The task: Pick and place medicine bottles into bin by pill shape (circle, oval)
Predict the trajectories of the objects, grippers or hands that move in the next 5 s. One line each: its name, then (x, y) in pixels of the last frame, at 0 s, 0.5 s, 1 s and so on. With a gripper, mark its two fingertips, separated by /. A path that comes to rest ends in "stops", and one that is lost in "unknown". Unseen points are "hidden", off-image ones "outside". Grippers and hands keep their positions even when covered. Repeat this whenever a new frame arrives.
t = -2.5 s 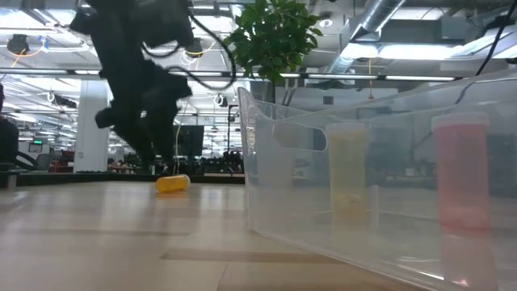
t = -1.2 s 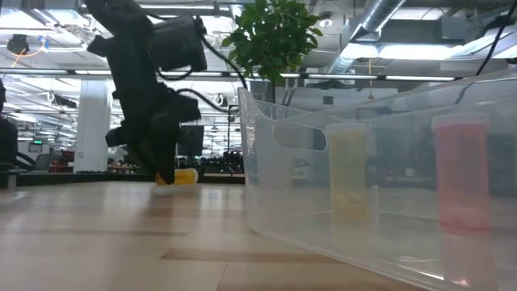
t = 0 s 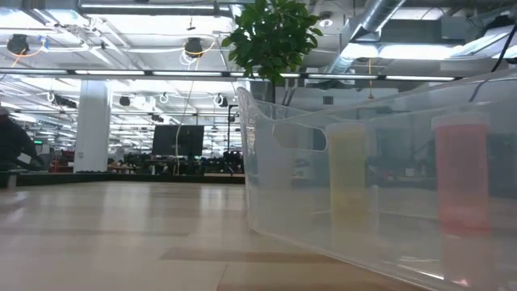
robot's right gripper: outside outside outside outside outside outside outside outside outside outside (418, 29)/(393, 57)

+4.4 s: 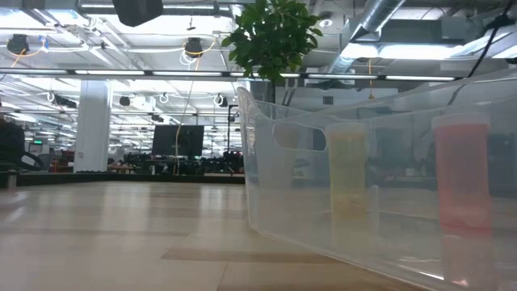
orange pill bottle with white cap: hidden (418, 116) (417, 124) (415, 139) (413, 153) (412, 161) (412, 164) (411, 168) (416, 170) stops
robot's right gripper: outside outside/(386, 26) (410, 95)/(389, 107) (407, 116)/(386, 123) (419, 128)/(396, 132) (424, 138)/(399, 141) (427, 132)/(391, 138) outside/(389, 40) outside outside outside

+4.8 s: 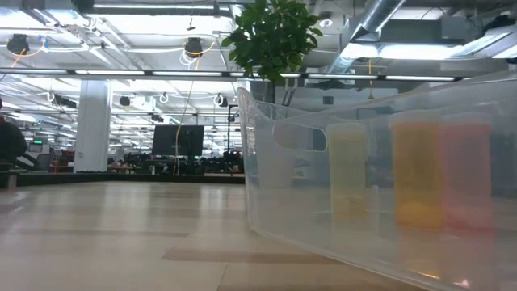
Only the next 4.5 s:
robot's left gripper: outside outside outside (121, 59)/(103, 36) stops
robot's right gripper: outside outside/(421, 12) (439, 6)/(421, 29) (426, 52)/(414, 67) stops

